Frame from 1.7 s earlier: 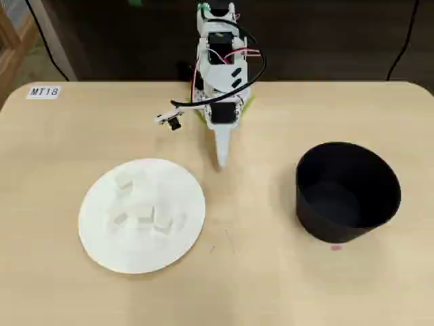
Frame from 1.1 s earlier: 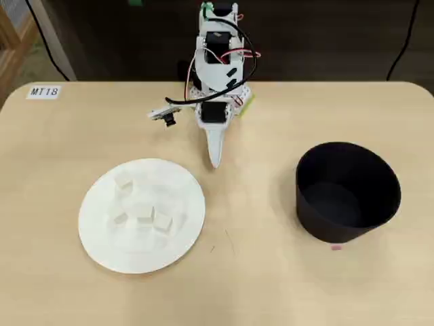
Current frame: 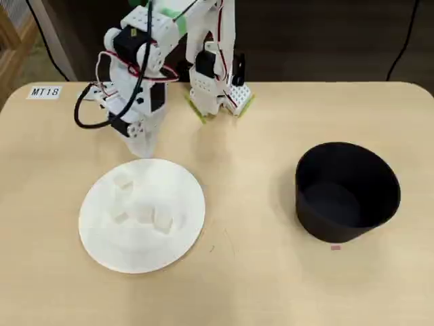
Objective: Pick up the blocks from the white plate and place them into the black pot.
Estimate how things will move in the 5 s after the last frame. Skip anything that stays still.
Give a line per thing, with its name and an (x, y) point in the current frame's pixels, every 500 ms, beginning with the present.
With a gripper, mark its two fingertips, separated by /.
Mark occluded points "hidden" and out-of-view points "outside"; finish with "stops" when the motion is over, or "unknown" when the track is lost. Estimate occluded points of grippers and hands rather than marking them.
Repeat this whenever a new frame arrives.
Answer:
white cube: (119, 215) (119, 215) (126, 212) (143, 206) (161, 200) (216, 190) (326, 173) (346, 185) (340, 188) stops
gripper: (146, 157)/(146, 157) (134, 186)/(116, 200) (131, 198)/(103, 222) (125, 209)/(110, 223) (113, 215)/(105, 223) (242, 185)/(245, 190) (349, 170)/(359, 170) (343, 172)/(381, 173) (202, 168)/(202, 168) (139, 161)/(139, 161) (133, 155)/(110, 174)

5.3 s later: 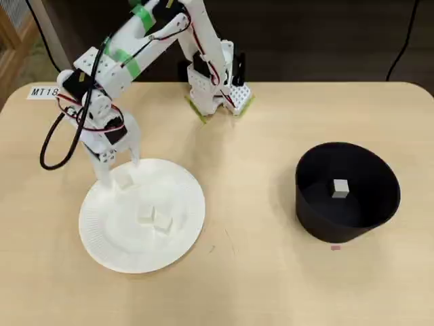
white cube: (123, 180) (124, 177) (116, 190) (265, 180) (350, 181) (347, 209) (340, 209) stops
gripper: (139, 157)/(116, 179) (138, 168)/(125, 181) (120, 189)/(112, 195) (294, 182)/(299, 185) (351, 177)/(362, 178) (338, 180)/(373, 187) (208, 170)/(208, 170) (158, 185)/(158, 185) (186, 195)/(186, 195) (174, 200)/(160, 228) (169, 206)/(153, 241)

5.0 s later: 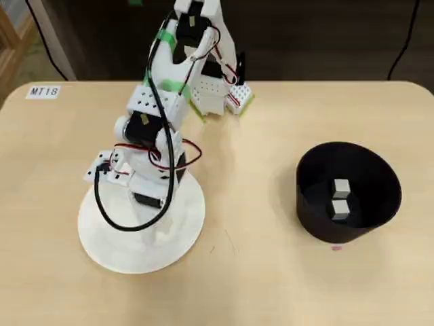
white cube: (340, 209) (340, 209) (340, 209) (340, 209) (340, 209) (333, 209) (330, 209) stops
white cube: (163, 222) (162, 224) (161, 228) (203, 218) (350, 156) (350, 196) (351, 221) stops
gripper: (169, 206)/(153, 241) (166, 212)/(151, 246) (162, 220)/(157, 229) (195, 217)/(193, 226) (338, 164)/(347, 166) (359, 172)/(394, 177) (274, 175)/(274, 176) (174, 175)/(174, 175) (158, 176)/(158, 179) (152, 177)/(149, 210) (149, 190)/(144, 225)

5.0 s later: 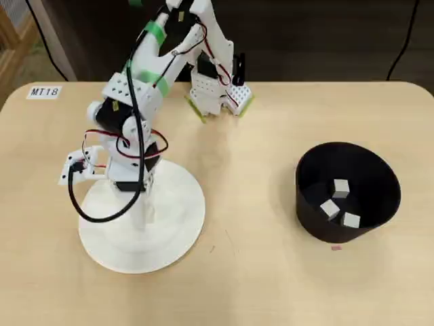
white cube: (351, 221) (351, 221) (351, 221) (351, 221) (351, 221) (346, 220) (326, 219) (322, 218) stops
white cube: (146, 213) (146, 213) (163, 206) (246, 175) (305, 175) (353, 181) (354, 202) stops
gripper: (149, 190)/(144, 225) (152, 199)/(149, 217) (150, 204)/(148, 214) (256, 170)/(260, 174) (350, 164)/(359, 165) (353, 179)/(363, 181) (350, 179)/(379, 185) (250, 157)/(250, 157) (222, 141)/(222, 141) (219, 155)/(219, 155) (219, 161)/(219, 161)

